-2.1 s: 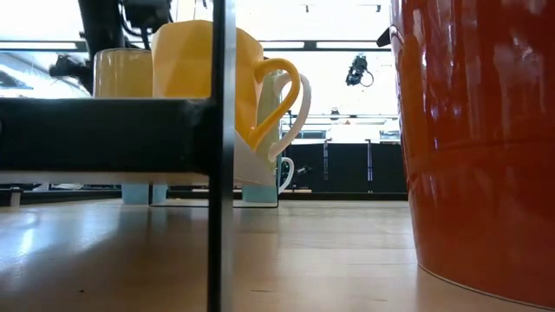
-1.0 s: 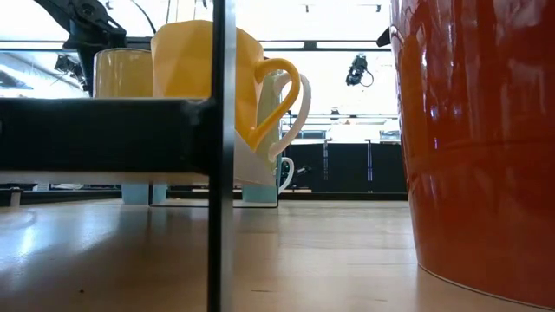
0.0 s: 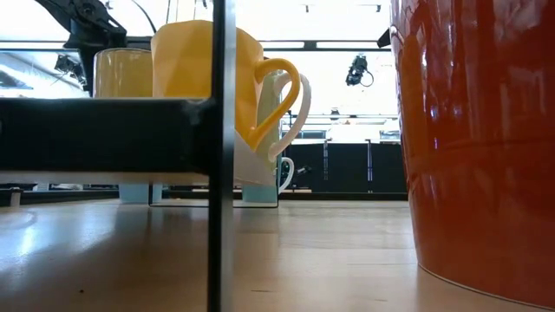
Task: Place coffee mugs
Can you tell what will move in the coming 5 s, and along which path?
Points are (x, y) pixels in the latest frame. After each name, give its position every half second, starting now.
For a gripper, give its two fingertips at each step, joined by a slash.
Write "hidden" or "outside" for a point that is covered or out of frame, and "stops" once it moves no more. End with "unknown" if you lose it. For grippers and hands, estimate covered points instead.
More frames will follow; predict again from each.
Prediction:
blue faceted mug: (140, 174) hidden hidden (164, 13) (95, 0) (42, 10) (50, 59) (59, 76) (62, 80) stops
left gripper: (115, 160)/(123, 159) (144, 113)/(151, 111) (172, 66)/(179, 63) (139, 0)/(147, 0) outside outside outside (0, 30)/(4, 33) (0, 39)/(6, 40) (0, 48)/(9, 48) (0, 48)/(10, 48)

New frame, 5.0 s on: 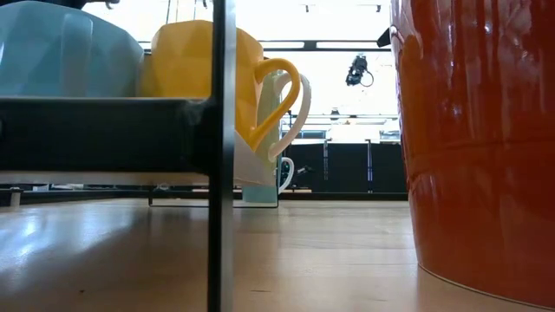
blue faceted mug: (65, 83) (82, 85) (92, 86) (83, 88) (88, 89) stops
left gripper: (0, 48)/(10, 48) (50, 54)/(62, 54) (48, 52)/(59, 52) (23, 52)/(36, 52) (16, 54)/(36, 54) (42, 13)/(64, 13) (112, 8)/(121, 12) (146, 29)/(160, 22) (150, 28)/(164, 21) stops
right gripper: (376, 42)/(379, 46) (376, 42)/(379, 46) (376, 42)/(379, 46) (376, 42)/(379, 46) (376, 42)/(379, 46) (370, 39)/(372, 44) (344, 51)/(347, 55) (322, 93)/(324, 96) (316, 110)/(319, 112) (311, 122)/(314, 124) (308, 123)/(311, 127)

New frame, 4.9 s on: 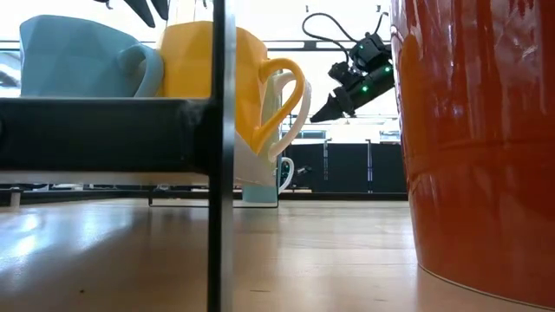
teal mug with white handle: (263, 177) (263, 177) (263, 177) (263, 177) (263, 177) (263, 177) (263, 177) (263, 177) (263, 177) (270, 174) (280, 172)
red mug with white handle: (520, 132) (520, 132) (467, 132) (466, 132) (456, 132) (445, 132) (443, 132) (443, 132) (443, 132) (437, 132) (428, 132)
left gripper: (154, 28)/(167, 21) (157, 27)/(170, 20) (163, 24)/(176, 16) (164, 24)/(177, 15) (166, 23)/(179, 14) (169, 22)/(182, 12) (169, 22)/(182, 12) (172, 19)/(185, 9) (175, 15)/(188, 4) stops
right gripper: (310, 120)/(312, 123) (304, 138)/(306, 140) (300, 159)/(305, 162) (296, 157)/(302, 161) (294, 155)/(300, 159) (295, 152)/(301, 157) (284, 136)/(291, 141) (275, 141)/(283, 148) (269, 154)/(278, 162) (274, 157)/(280, 164) (282, 159)/(285, 163)

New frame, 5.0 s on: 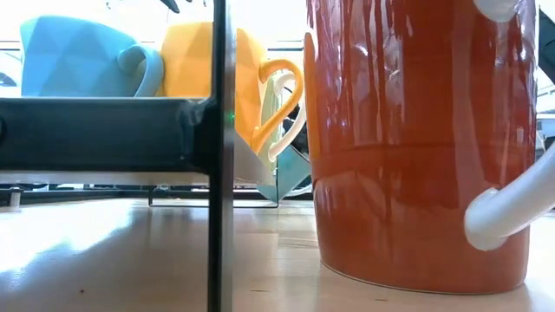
teal mug with white handle: (280, 172) (281, 174) (304, 154) hidden hidden hidden hidden hidden hidden hidden hidden
left gripper: (179, 13)/(192, 2) (179, 13)/(192, 2) (179, 12)/(193, 0) (189, 10)/(199, 2) (198, 7)/(205, 5) (199, 7)/(206, 5) (199, 7)/(206, 5) (199, 7)/(206, 5) (199, 7)/(206, 5) (226, 18)/(235, 14) (271, 35)/(283, 29)
right gripper: (282, 159)/(285, 163) (284, 159)/(289, 164) (314, 136)/(319, 141) (337, 118)/(342, 122) (360, 99)/(365, 103) (368, 113)/(373, 116) (369, 126)/(374, 129) (371, 118)/(379, 122) (376, 99)/(387, 103) outside outside

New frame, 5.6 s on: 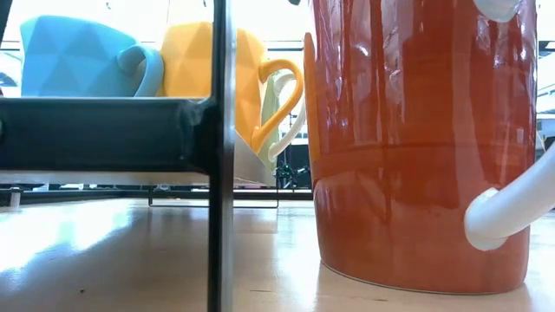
left gripper: (325, 56)/(340, 48) (324, 78)/(342, 69) (323, 100)/(344, 91) (323, 118)/(345, 110) (324, 125)/(344, 118) (325, 132)/(343, 125) (325, 139)/(339, 134) (324, 147)/(333, 144) (332, 118)/(340, 115) (338, 95)/(345, 92) outside

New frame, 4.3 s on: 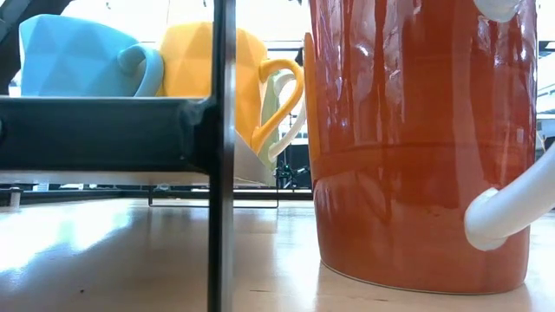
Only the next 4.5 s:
blue faceted mug: (88, 89) (88, 89) (88, 89) (88, 89) (88, 89) (88, 89) (72, 86) (49, 83) (54, 84) (62, 86)
teal mug with white handle: hidden hidden hidden hidden hidden hidden (25, 0) (19, 0) (29, 0) (49, 0)

